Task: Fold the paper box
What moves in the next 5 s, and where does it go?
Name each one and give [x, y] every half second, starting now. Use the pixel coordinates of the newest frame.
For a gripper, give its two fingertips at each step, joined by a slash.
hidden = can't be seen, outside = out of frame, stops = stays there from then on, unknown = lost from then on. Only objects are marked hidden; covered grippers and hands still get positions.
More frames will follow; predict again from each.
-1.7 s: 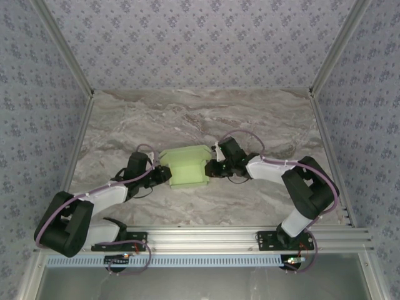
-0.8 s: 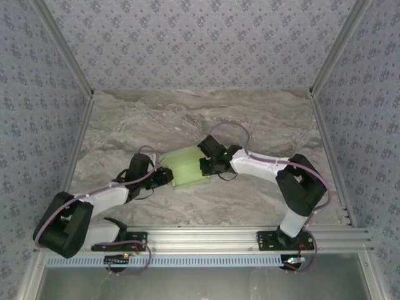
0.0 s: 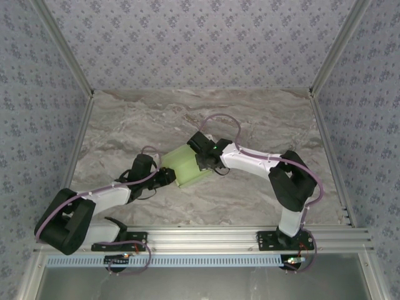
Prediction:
robot's left gripper: [173, 176]/[176, 175] [173, 176]/[175, 175] [172, 177]/[175, 176] [172, 176]/[175, 175] [171, 176]/[174, 175] [171, 176]/[174, 175] [171, 176]/[174, 175] [170, 176]/[172, 175] [163, 177]/[170, 175] [149, 172]/[163, 171] [158, 163]/[165, 164]

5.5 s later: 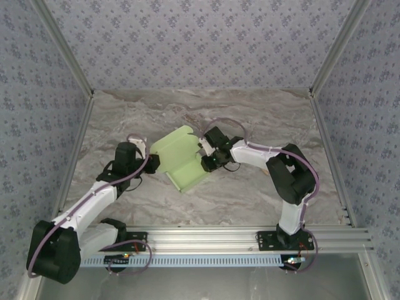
robot's right gripper: [205, 167]/[208, 165] [203, 165]/[206, 164] [202, 163]/[204, 161] [202, 162]/[204, 160] [199, 162]/[206, 156] [196, 160]/[207, 151] [200, 149]/[208, 145] [198, 152]/[202, 151] [200, 152]/[204, 151] [200, 153]/[203, 152] [199, 156]/[201, 155]

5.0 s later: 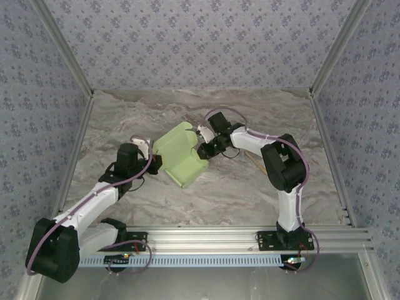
robot's right gripper: [199, 156]/[201, 155] [197, 158]/[199, 157] [200, 158]/[200, 158] [198, 160]/[198, 159] [197, 159]/[197, 158] [196, 160]/[197, 158] [195, 162]/[197, 159] [196, 162]/[198, 157] [196, 166]/[201, 157] [192, 165]/[201, 154] [190, 158]/[202, 148]

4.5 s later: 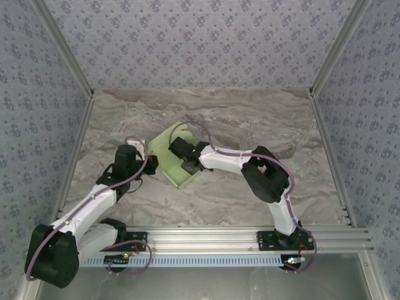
robot's right gripper: [192, 165]/[201, 154] [190, 159]/[202, 148] [196, 153]/[206, 147] [199, 149]/[205, 147] [198, 151]/[201, 151] [198, 153]/[199, 153] stops

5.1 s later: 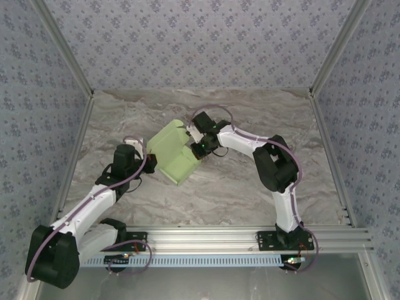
robot's right gripper: [196, 155]/[197, 154] [199, 156]/[199, 155] [199, 155]/[200, 154] [194, 151]/[203, 147] [192, 149]/[199, 148] [192, 151]/[194, 151] [192, 151]/[193, 151] [192, 152]/[192, 152] [193, 152]/[193, 152] [194, 152]/[194, 151] [194, 154]/[197, 152]

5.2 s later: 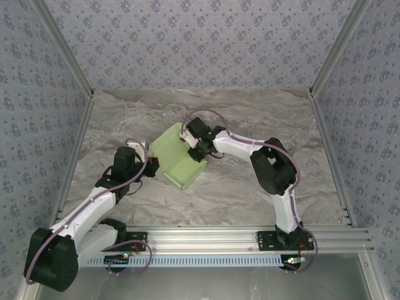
green paper box: [177, 156] [177, 156] [177, 155] [177, 155] [177, 154] [180, 153] [190, 151] stops
wooden stick: [257, 164] [257, 164] [257, 164] [257, 164] [257, 164] [257, 164] [257, 164] [254, 164] [250, 163] [246, 163] [208, 161]
robot's left gripper: [157, 160]/[157, 160] [157, 160]/[157, 160] [157, 160]/[157, 160] [157, 160]/[157, 160] [157, 159]/[157, 159] [157, 157]/[158, 157] [169, 150]/[170, 151] [171, 145]/[178, 148] [161, 139]/[174, 143] [147, 143]/[161, 143] [139, 154]/[153, 153]
robot's right gripper: [195, 155]/[197, 153] [195, 156]/[197, 153] [197, 158]/[199, 156] [197, 157]/[199, 156] [199, 158]/[204, 153] [191, 153]/[202, 146] [226, 149]/[239, 146] [249, 156]/[264, 157] [249, 164]/[261, 165] [245, 163]/[247, 163] [207, 159]/[208, 159]

